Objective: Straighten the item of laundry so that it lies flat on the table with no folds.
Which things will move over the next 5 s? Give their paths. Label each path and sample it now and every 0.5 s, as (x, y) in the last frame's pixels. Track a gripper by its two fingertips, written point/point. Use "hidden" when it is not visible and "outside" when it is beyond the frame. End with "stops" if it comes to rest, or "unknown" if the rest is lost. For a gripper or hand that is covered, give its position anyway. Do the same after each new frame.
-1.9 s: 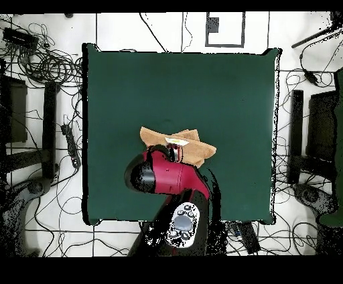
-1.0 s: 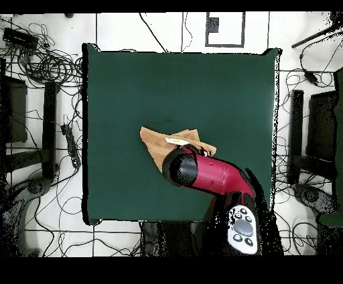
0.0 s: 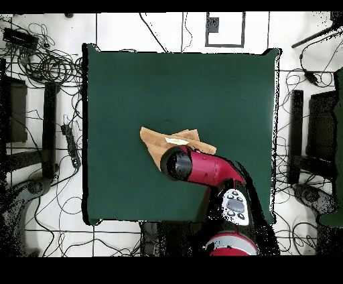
robot gripper: (192, 147)/(190, 159) (188, 142)/(186, 153) (185, 137)/(183, 147) stops

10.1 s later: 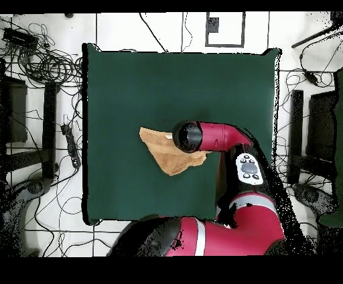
orange cloth: (176, 149) (176, 149) (176, 149) (177, 149) (176, 151) (175, 152) (171, 154) (169, 152) (180, 144) (185, 135) (181, 118)
robot gripper: (181, 136)/(181, 146) (181, 136)/(181, 145) (181, 138)/(181, 142) (181, 139)/(181, 142) (180, 141)/(179, 144) (176, 144)/(175, 146) (169, 147)/(169, 149) (164, 147)/(164, 149) (177, 143)/(177, 145) (185, 131)/(185, 133) (182, 113)/(182, 116)

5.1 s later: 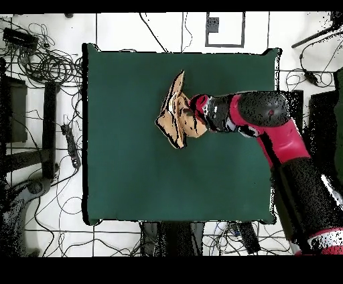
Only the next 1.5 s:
orange cloth: (180, 114) (175, 109) (164, 103) (153, 100)
robot gripper: (182, 109)/(182, 112) (176, 104)/(175, 107) (167, 101)/(163, 106) (160, 102)/(152, 111)

